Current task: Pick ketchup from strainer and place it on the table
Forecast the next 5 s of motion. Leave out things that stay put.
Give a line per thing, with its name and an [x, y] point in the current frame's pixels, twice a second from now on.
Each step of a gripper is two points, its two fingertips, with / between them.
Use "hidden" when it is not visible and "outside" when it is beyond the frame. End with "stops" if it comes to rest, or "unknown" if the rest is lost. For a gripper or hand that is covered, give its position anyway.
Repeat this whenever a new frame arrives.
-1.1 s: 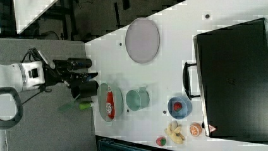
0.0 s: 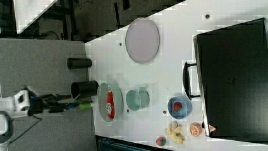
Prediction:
red ketchup bottle: [110, 104] [110, 104] [110, 104] [110, 104] [108, 105] [106, 105] [103, 104] [93, 91] [109, 85] [139, 82] [162, 82]
robot gripper: [79, 104]/[72, 97] [90, 105]/[84, 99] [102, 105]/[96, 102] [113, 106]/[108, 104] [111, 107]/[106, 106] [109, 109]/[104, 107] [106, 109]/[101, 107] [99, 96]/[93, 96] [115, 91]/[109, 90] [145, 89]/[139, 89] [168, 89]/[162, 90]

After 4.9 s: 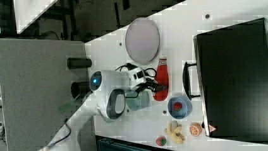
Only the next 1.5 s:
red ketchup bottle: [161, 80] [162, 88] stops
robot gripper: [167, 87]/[161, 88] [168, 94]/[162, 94] [141, 87]/[134, 89] [114, 81]/[106, 83]

